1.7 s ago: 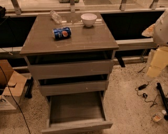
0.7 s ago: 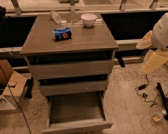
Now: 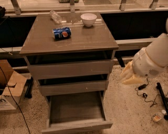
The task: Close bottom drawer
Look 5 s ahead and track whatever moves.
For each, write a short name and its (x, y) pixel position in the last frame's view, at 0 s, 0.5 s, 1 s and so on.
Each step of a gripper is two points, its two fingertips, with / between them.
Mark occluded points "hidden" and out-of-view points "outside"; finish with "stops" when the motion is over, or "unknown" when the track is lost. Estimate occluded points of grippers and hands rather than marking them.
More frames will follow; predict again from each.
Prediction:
robot gripper with yellow fingers: (120, 79)/(122, 83) (107, 95)/(109, 98) (103, 102)/(104, 104) (101, 104)/(103, 107) (96, 107)/(97, 110) (94, 111)/(96, 113) (94, 114)/(96, 116) (94, 116)/(96, 118) (94, 119)/(96, 121) (95, 122)/(97, 124) (96, 125)/(97, 127)

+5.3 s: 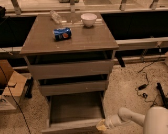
gray wooden drawer: (77, 112) (77, 112) (77, 111) (77, 109) (76, 107) (76, 106) (76, 104) (75, 102) (75, 102) (75, 100) (75, 99)
robot gripper with yellow fingers: (96, 126)/(97, 129) (96, 127)/(97, 129) (95, 126)/(96, 129) (92, 125)/(94, 127) (90, 123)/(91, 126) (86, 120)/(88, 122) (85, 118)/(86, 121) (84, 116)/(85, 119) (85, 112)/(86, 114) (84, 110)/(85, 112) (83, 108)/(84, 111)

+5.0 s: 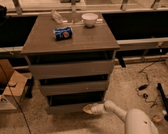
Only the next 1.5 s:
robot gripper with yellow fingers: (83, 108)/(84, 111) (83, 105)/(83, 108) (83, 104)/(84, 106) (83, 102)/(84, 105)

